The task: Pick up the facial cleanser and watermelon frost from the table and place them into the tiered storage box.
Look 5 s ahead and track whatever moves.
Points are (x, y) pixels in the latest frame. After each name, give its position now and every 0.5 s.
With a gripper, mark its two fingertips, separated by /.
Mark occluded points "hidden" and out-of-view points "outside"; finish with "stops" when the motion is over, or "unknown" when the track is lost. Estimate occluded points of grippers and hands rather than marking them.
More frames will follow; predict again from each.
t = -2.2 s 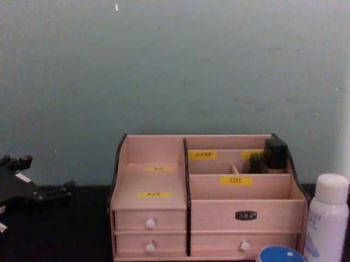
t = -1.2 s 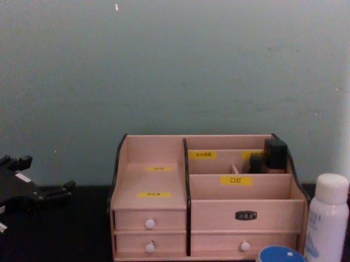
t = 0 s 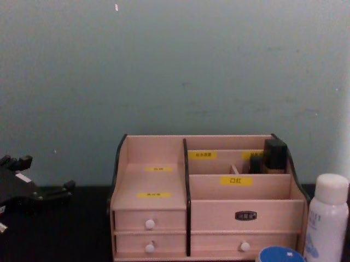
white spray bottle: (327, 225) (327, 225) (327, 225) (328, 224) (329, 223) (325, 213) (303, 166) (281, 120) (251, 121) (235, 124) (227, 123)
robot's right gripper: outside (331, 235)/outside (310, 228)/(348, 210) (307, 228)/(345, 210) (313, 224)/(338, 212) (320, 216)/(342, 206) (315, 149)/(336, 140) (268, 111)/(287, 104) (238, 116)/(256, 110) (224, 115)/(242, 109) (217, 114)/(235, 108)

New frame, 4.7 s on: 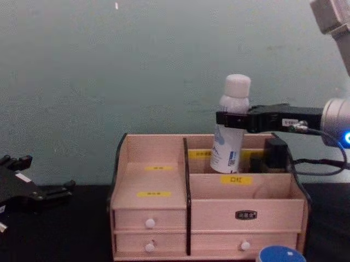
white spray bottle: (231, 124) (225, 122) (223, 132) (222, 147) (221, 156) (215, 158) (219, 158) stops
robot's right gripper: (221, 117)/(239, 112) (215, 113)/(233, 107) (214, 124)/(232, 118) (211, 140)/(229, 134) (210, 150)/(228, 143) (207, 150)/(231, 141) (205, 151)/(235, 139) (220, 138)/(250, 124) (252, 188)/(281, 165) (291, 257)/(318, 226) outside/(319, 256)

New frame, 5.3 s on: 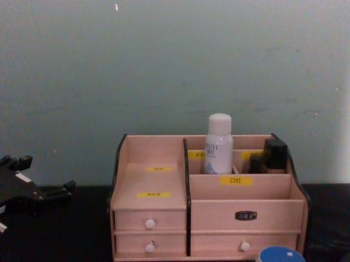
clear jar with blue lid: (281, 260) (281, 260) (281, 260) (281, 260) (281, 260) (281, 260) (261, 230) (223, 184) (187, 160) (162, 157) (158, 169)
robot's right gripper: outside/(313, 253) outside/(299, 247) outside/(292, 245) outside/(291, 250) outside/(289, 251) outside/(287, 252) (252, 229)/(271, 209) (207, 174)/(227, 158) (167, 144)/(188, 130) (147, 151)/(168, 138) (145, 163)/(166, 150)

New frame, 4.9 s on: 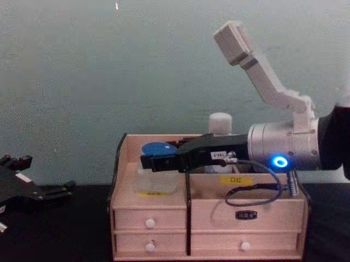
clear jar with blue lid: (158, 168) (157, 174) (157, 177) stops
robot's right gripper: (145, 162)/(166, 148) (145, 167)/(166, 153) (142, 169)/(171, 150) (142, 161)/(171, 143) (170, 93)/(203, 79) (257, 75)/(295, 64) (309, 122)/outside (318, 183)/outside (317, 189)/outside stops

